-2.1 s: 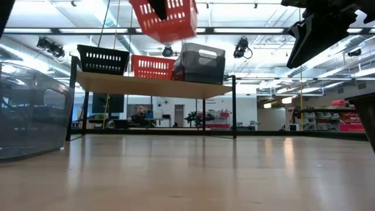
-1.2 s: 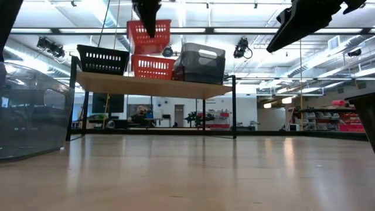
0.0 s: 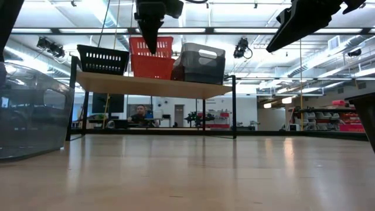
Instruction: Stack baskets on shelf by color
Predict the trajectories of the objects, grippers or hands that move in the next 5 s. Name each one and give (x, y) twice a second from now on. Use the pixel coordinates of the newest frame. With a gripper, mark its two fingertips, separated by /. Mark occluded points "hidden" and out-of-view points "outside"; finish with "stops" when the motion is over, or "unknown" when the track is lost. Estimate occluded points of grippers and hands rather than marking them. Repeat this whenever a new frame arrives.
red slotted basket: (151, 53) (151, 52) (153, 62) (153, 66) stops
translucent gray bin: (28, 111) (28, 111) (28, 111) (28, 111) (28, 111) (28, 111) (28, 111) (28, 111) (29, 112) (57, 113) (104, 114)
robot's left gripper: (154, 53)/(155, 52) (155, 50)/(156, 50) (154, 50)/(156, 50) (158, 24)/(162, 21) (118, 20)/(118, 12) (68, 35)/(76, 24) (71, 42)/(93, 38) (41, 62)/(68, 63) (55, 88)/(81, 91) (91, 104)/(105, 102) (117, 102)/(118, 101)
robot's right gripper: (271, 50)/(268, 51) (271, 50)/(268, 51) (271, 50)/(268, 51) (271, 54)/(268, 55) (272, 71)/(268, 70) (256, 58)/(252, 56) (240, 63)/(237, 60) (236, 72)/(233, 70) (237, 79)/(233, 77) (242, 88)/(239, 87) (246, 97)/(243, 96)

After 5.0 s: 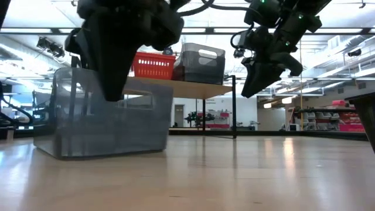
translucent gray bin: (104, 114) (154, 100) (154, 87) (172, 30) (179, 23) (184, 29) (189, 35) (192, 36) (194, 39) (196, 42) (197, 43)
robot's left gripper: (117, 102)/(118, 101) (141, 81)/(141, 76) (143, 61)/(143, 61) outside outside outside (189, 15)/(189, 15) (192, 13)/(192, 13) (191, 14)/(194, 11) (191, 15)/(194, 11) (194, 17)/(195, 16)
robot's right gripper: (246, 97)/(243, 96) (249, 98)/(246, 97) (262, 104)/(259, 104) (267, 106)/(265, 106) (270, 106)/(268, 106) (275, 103)/(273, 104) (278, 99)/(276, 100) stops

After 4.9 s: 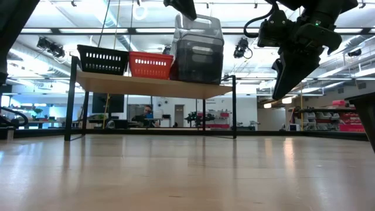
translucent gray bin: (197, 43) (197, 43) (198, 48) (198, 52) (198, 56) stops
robot's left gripper: (193, 17)/(195, 16) (195, 16)/(196, 15) (197, 24)/(199, 23) (197, 30)/(199, 29) (200, 39)/(202, 38) (196, 16)/(198, 14) outside (188, 19)/(187, 16) (204, 61)/(203, 59) (230, 33)/(230, 26) outside
robot's right gripper: (277, 98)/(275, 99) (277, 98)/(275, 99) (277, 98)/(275, 99) (276, 98)/(273, 98) (276, 99)/(273, 99) (271, 99)/(268, 98) (270, 97)/(265, 97) (280, 90)/(272, 91) (284, 107)/(274, 108) outside/(337, 1) outside

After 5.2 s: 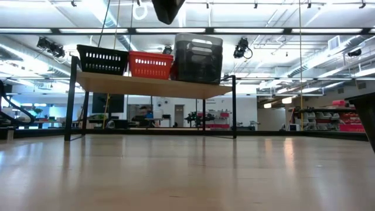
black slotted basket: (368, 117) (367, 101) hidden hidden hidden hidden hidden (212, 129) stops
robot's left gripper: outside outside outside outside outside outside outside outside outside (185, 57)/(179, 56) (176, 107)/(155, 110)
robot's right gripper: outside outside outside outside outside outside outside (299, 124)/(295, 122) (293, 106)/(278, 100) outside outside

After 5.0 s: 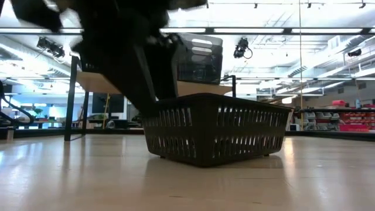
black slotted basket: (214, 129) (197, 90) (179, 53) (159, 18) (138, 16) (114, 37) (101, 49) (104, 48) (105, 50) (105, 54) (105, 58)
robot's left gripper: (176, 107)/(155, 110) (171, 131)/(170, 131) (156, 13)/(156, 13) outside outside (97, 35)/(97, 35) (93, 44)/(93, 44) (99, 43)/(98, 43) (98, 44)/(97, 44) (99, 44)/(99, 44) (97, 42)/(97, 41)
robot's right gripper: outside outside outside (308, 20)/(281, 20) (273, 42)/(256, 37) (252, 57)/(240, 51) (250, 60)/(240, 55) (252, 60)/(243, 57) (255, 60)/(246, 58) (258, 58)/(248, 57) (258, 58)/(248, 57)

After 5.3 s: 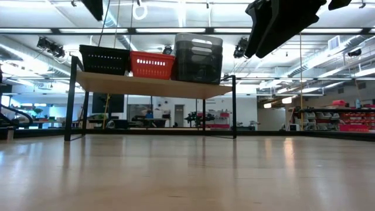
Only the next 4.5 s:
robot's left gripper: (102, 22)/(103, 17) (50, 5)/outside outside outside outside outside outside outside outside (161, 5)/(161, 5)
robot's right gripper: (258, 58)/(248, 57) (260, 57)/(249, 57) (260, 57)/(249, 57) (264, 55)/(252, 56) (264, 56)/(251, 56) (265, 56)/(251, 56) (264, 56)/(252, 56) (272, 58)/(260, 57) (297, 95)/(283, 91) (312, 129)/(301, 122)

